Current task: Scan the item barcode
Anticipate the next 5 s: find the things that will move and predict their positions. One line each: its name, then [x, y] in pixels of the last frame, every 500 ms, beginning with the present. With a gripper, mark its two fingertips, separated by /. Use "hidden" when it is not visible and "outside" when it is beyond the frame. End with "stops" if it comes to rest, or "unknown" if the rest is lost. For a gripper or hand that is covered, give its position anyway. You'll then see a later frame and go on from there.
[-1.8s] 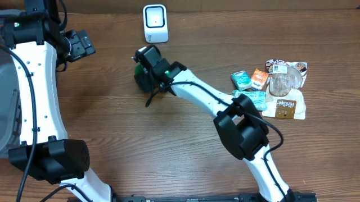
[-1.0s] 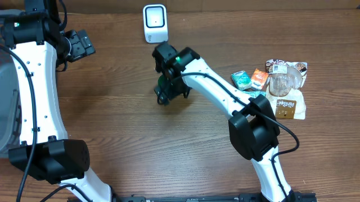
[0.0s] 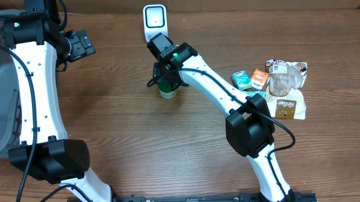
white jar with green lid: [167, 88] [168, 91] [169, 94] [170, 97] [167, 97] [175, 109] [178, 114] [180, 115] [173, 102] [169, 97] [168, 98]
robot's right gripper: [160, 79]/[180, 80] [165, 87]/[182, 84] [168, 103]/[178, 87] [159, 99]/[174, 80] [163, 90]/[182, 87] [164, 90]/[185, 90] [168, 97]/[191, 95] [170, 110]/[189, 107] [172, 107]/[187, 103] [162, 97]/[171, 83] [165, 103]/[172, 82]

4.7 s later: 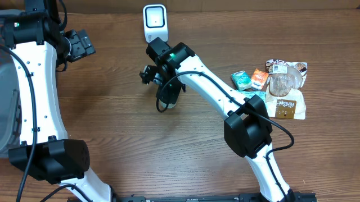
white jar with green lid: [168, 98] [168, 98] [167, 98] [169, 98] [172, 97] [173, 100] [174, 103] [174, 103] [174, 103] [174, 99] [174, 95]
robot's right gripper: [166, 102]/[171, 86] [155, 92]/[171, 71] [154, 88]/[180, 85] [163, 95]/[181, 95] [165, 97]/[179, 91] [172, 105]/[177, 89] [169, 107]/[168, 90] [164, 88]/[187, 80] [162, 100]/[184, 101] [167, 100]/[181, 99] [170, 99]/[176, 88]

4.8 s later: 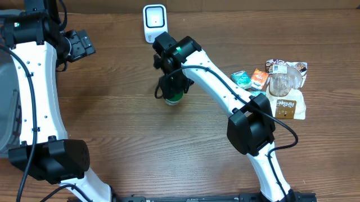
white jar with green lid: [174, 94] [174, 97] [175, 99] [175, 102] [175, 102] [176, 101] [176, 96] [171, 75] [167, 54] [172, 40] [174, 25]
robot's right gripper: [168, 96]/[179, 88] [172, 101]/[173, 88] [172, 109]/[177, 86] [161, 101]/[181, 87] [163, 103]/[182, 88] [168, 104]/[183, 92] [171, 104]/[182, 95] [159, 82]/[170, 78] [170, 51]/[175, 50] [180, 33]/[184, 34] [179, 32]/[187, 32]

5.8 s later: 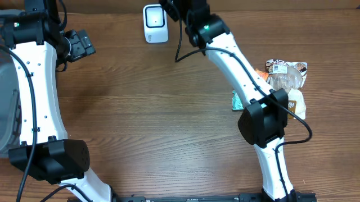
white jar with green lid: hidden hidden [157, 6] [157, 7] [155, 10] [154, 9] hidden [181, 44] [197, 72] [213, 81] [226, 86]
robot's right gripper: outside outside [158, 16]/[164, 4] [159, 17]/[162, 4] [158, 20]/[159, 8] [156, 18]/[159, 6] outside [179, 60]/[193, 50] [192, 73]/[205, 66] [209, 80]/[222, 75] [220, 86]/[244, 80]

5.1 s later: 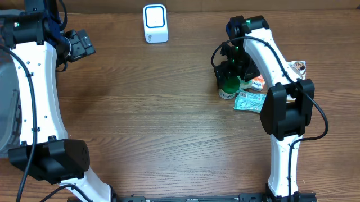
robot's left gripper: [59, 64]/[89, 51] [59, 64]/[89, 51] [59, 64]/[89, 51] [59, 64]/[89, 51] [59, 64]/[89, 51] [59, 64]/[89, 51] [59, 64]/[89, 51] [59, 64]/[89, 51] [59, 64]/[89, 51] [57, 66]/[91, 52] [62, 126]/[95, 112]
robot's right gripper: [220, 87]/[244, 81] [218, 47]/[248, 42] [244, 35]/[282, 29] [240, 20]/[280, 9] [260, 36]/[303, 21] [257, 96]/[292, 86] [247, 115]/[279, 105] [242, 120]/[270, 110] stops

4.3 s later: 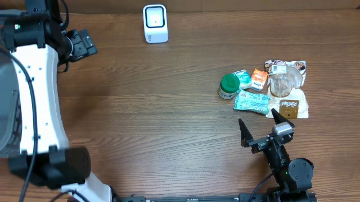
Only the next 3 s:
robot's left gripper: [61, 62]/[91, 49] [60, 120]/[95, 106] [67, 113]/[100, 105] [81, 116]/[113, 113] [86, 120]/[117, 117] stops

